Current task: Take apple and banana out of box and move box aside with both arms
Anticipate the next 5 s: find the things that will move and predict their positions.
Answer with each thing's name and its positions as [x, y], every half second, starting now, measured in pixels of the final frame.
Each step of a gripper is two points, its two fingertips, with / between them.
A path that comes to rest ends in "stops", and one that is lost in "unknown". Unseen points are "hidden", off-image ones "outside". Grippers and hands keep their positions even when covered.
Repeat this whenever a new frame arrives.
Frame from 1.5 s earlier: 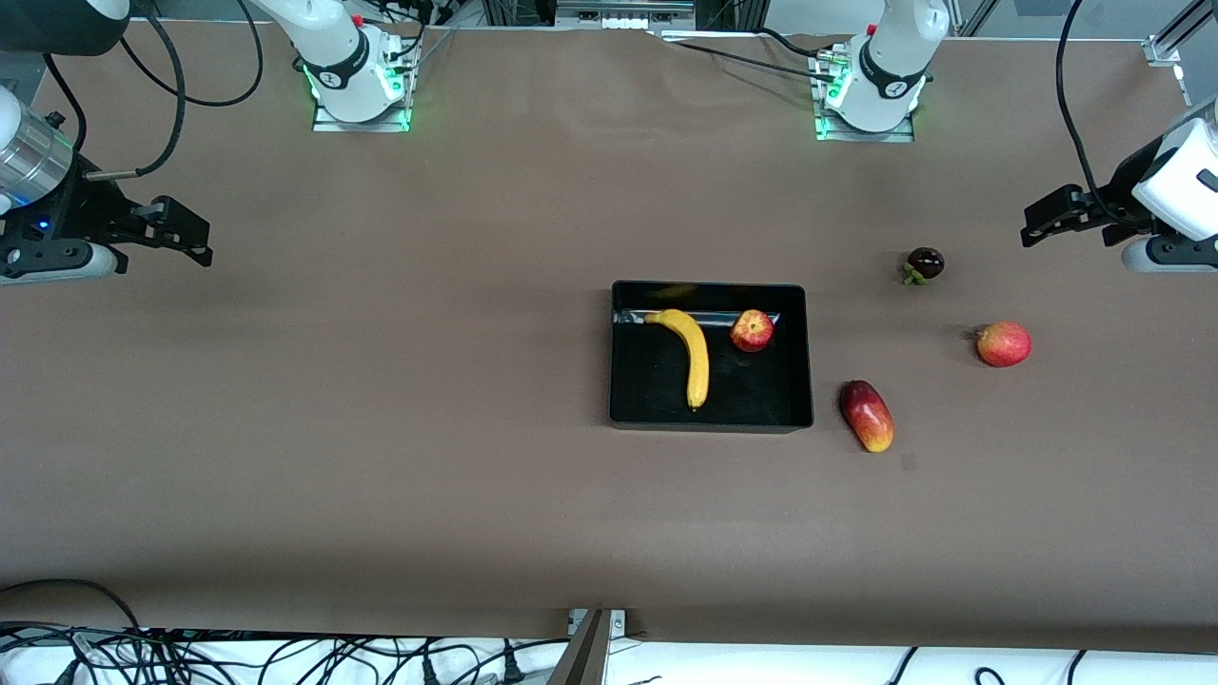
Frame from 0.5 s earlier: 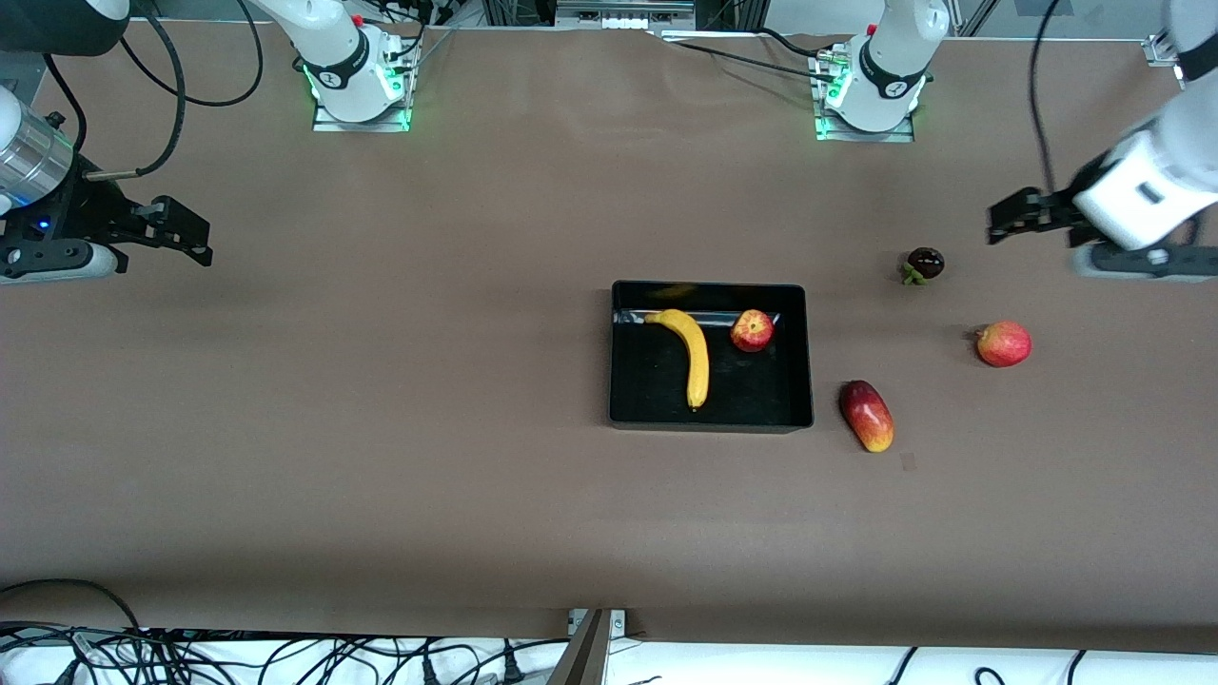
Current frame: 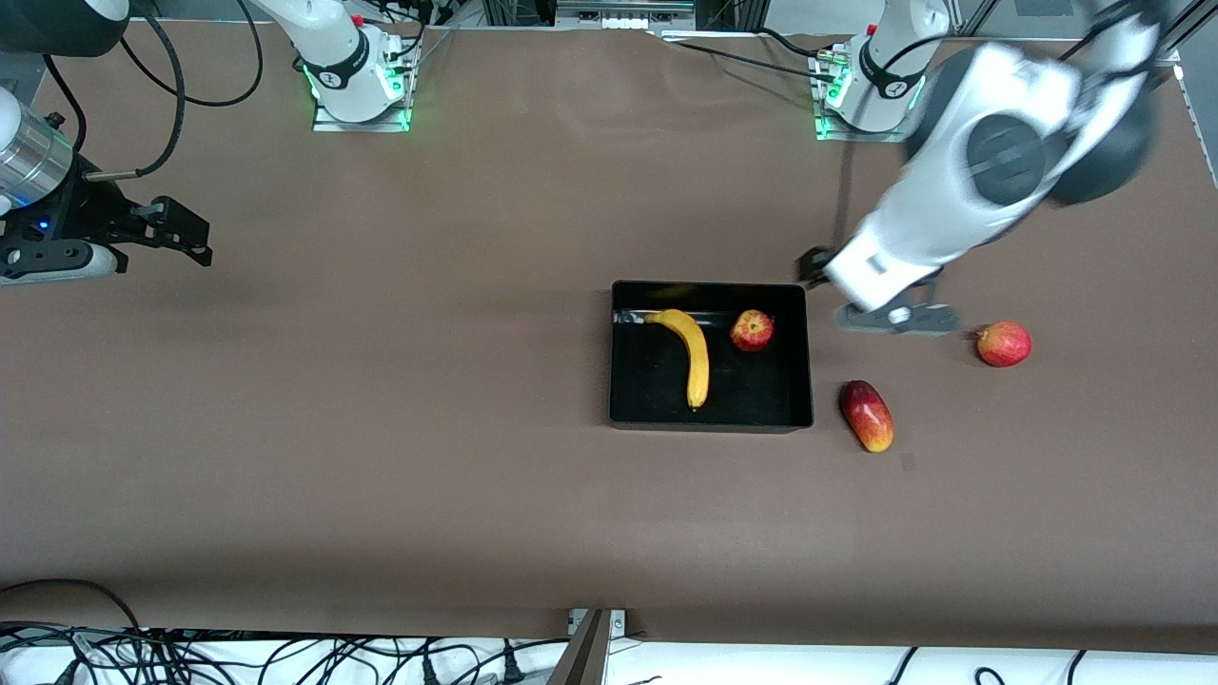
red apple: [752, 331] hidden hidden hidden hidden hidden hidden [860, 308] hidden [860, 308] [860, 308]
robot's left gripper: [811, 283]/[876, 286] [735, 324]/[791, 322] [723, 330]/[772, 329] [730, 327]/[777, 328] [747, 322]/[787, 322] [841, 293]/[887, 301] [869, 310]/[907, 324] [843, 300]/[882, 315] [832, 299]/[886, 317] [692, 325]/[745, 331] [665, 342]/[713, 350]

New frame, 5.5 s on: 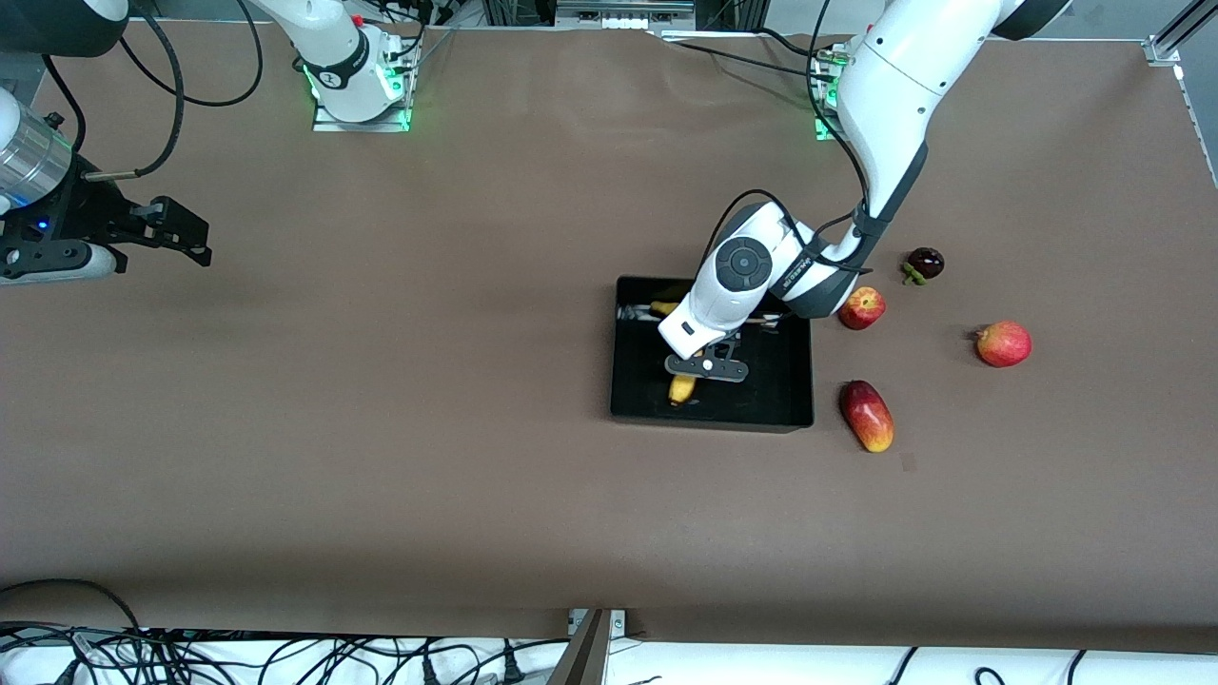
yellow banana: [687, 348] [700, 354] [784, 363] [868, 371] [939, 377] [922, 377] stops
black box: [712, 354] [712, 352] [712, 352] [712, 352] [712, 352] [712, 352] [712, 352] [703, 352] [671, 361] [492, 392] [383, 384]
robot's left gripper: [678, 347]/[698, 349] [691, 355]/[710, 356] [763, 340]/[784, 339] [932, 356]/[954, 360] [930, 380]/[949, 384] [911, 372]/[956, 383] [956, 343]/[1016, 357] [989, 240]/[1059, 255] [1012, 253]/[1087, 267] [1020, 262]/[1095, 271] [1024, 259]/[1099, 266]
robot's right gripper: [127, 266]/[205, 260] [127, 266]/[205, 260] [131, 267]/[208, 260] [196, 290]/[265, 279] [364, 308]/[425, 290] [543, 317]/[599, 308] [581, 337]/[631, 328] [598, 337]/[614, 334] [567, 357]/[569, 356] [359, 396]/[362, 395] [273, 374]/[276, 374]

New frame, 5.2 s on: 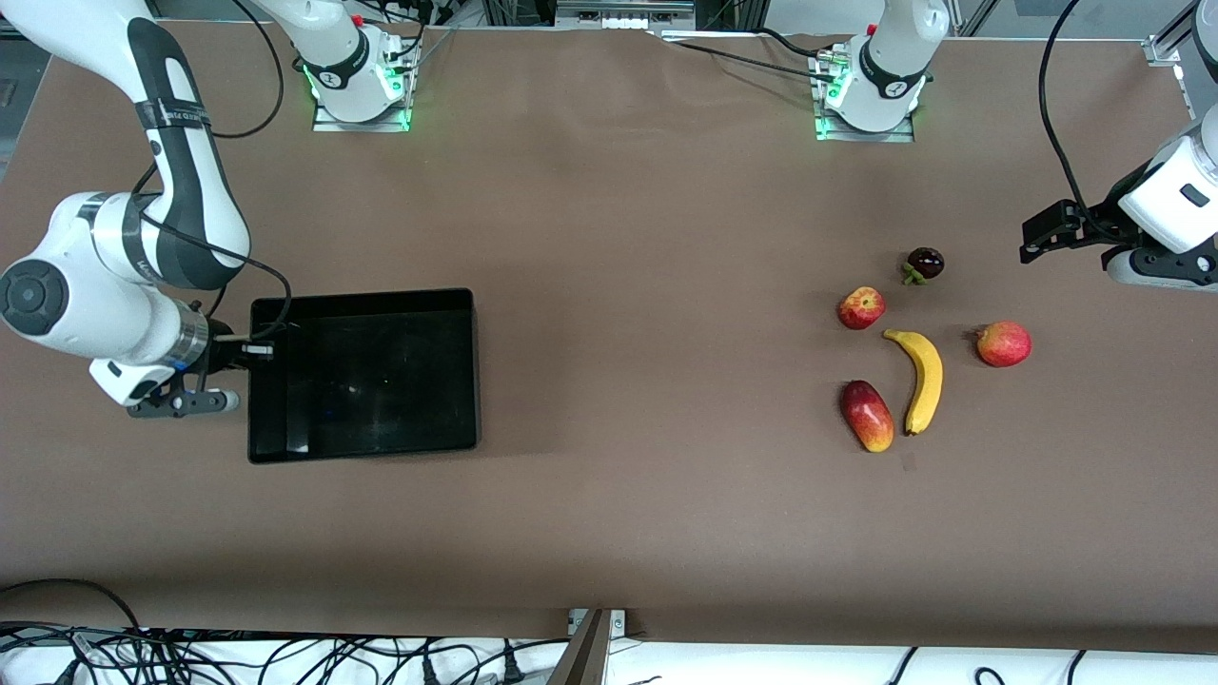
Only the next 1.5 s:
robot's right gripper: [265, 366]/[267, 366] [268, 349]/[271, 349] [267, 346]/[282, 345] [196, 342]/[254, 336]

